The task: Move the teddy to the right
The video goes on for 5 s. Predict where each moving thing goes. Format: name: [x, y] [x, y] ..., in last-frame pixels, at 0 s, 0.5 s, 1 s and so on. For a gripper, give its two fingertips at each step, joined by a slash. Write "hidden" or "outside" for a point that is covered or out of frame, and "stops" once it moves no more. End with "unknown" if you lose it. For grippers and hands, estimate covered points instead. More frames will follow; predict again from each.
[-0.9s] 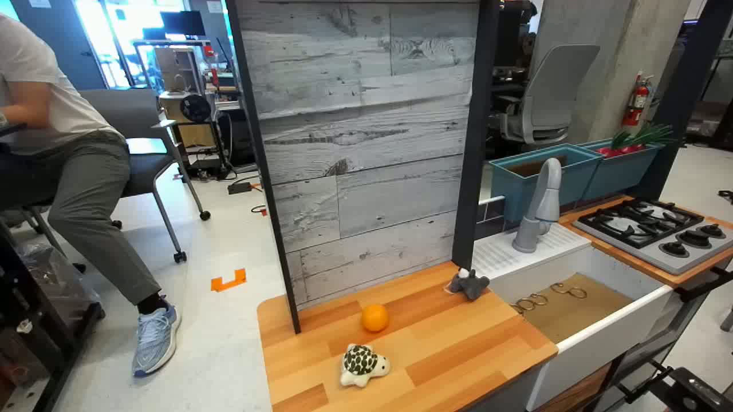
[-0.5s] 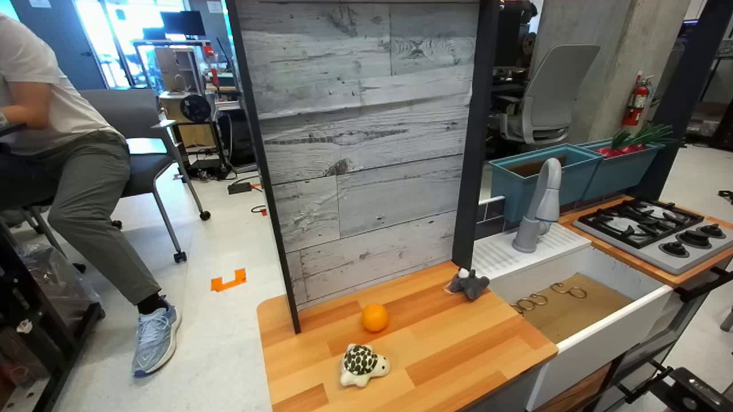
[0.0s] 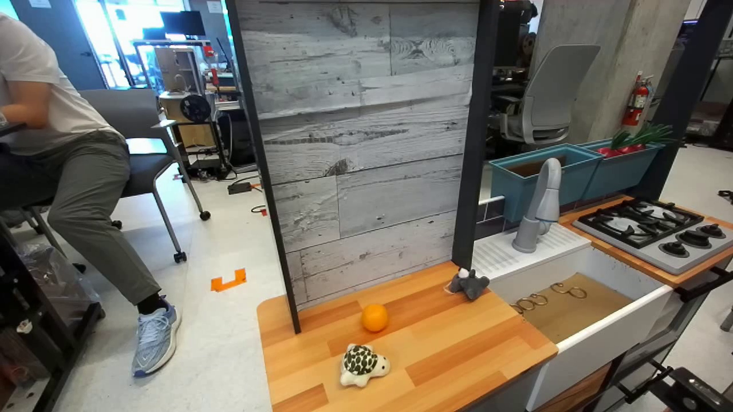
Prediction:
gripper: outside outside outside [664, 124]/[612, 148] [552, 211]/[506, 246] [477, 263]/[433, 306] [435, 304]/[399, 355] [420, 335]/[396, 392] [401, 352]/outside [368, 336]/[352, 396] [369, 358]/[361, 392]

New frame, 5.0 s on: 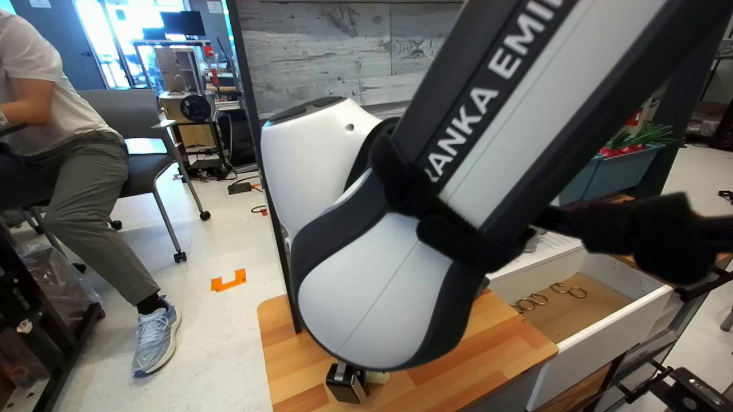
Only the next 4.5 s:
plush turtle with spotted shell: [364, 368] [368, 362] [373, 354] [412, 340] [454, 325] [489, 317] [502, 332] [503, 349] stops
gripper: [369, 358]/[361, 392] [367, 364]/[366, 370] [372, 358]/[371, 364] [406, 343]/[405, 349] [455, 329]/[453, 335] [491, 320]/[490, 326] [500, 307]/[491, 334] [497, 292]/[478, 340] [492, 288]/[462, 335] [486, 261]/[438, 298]

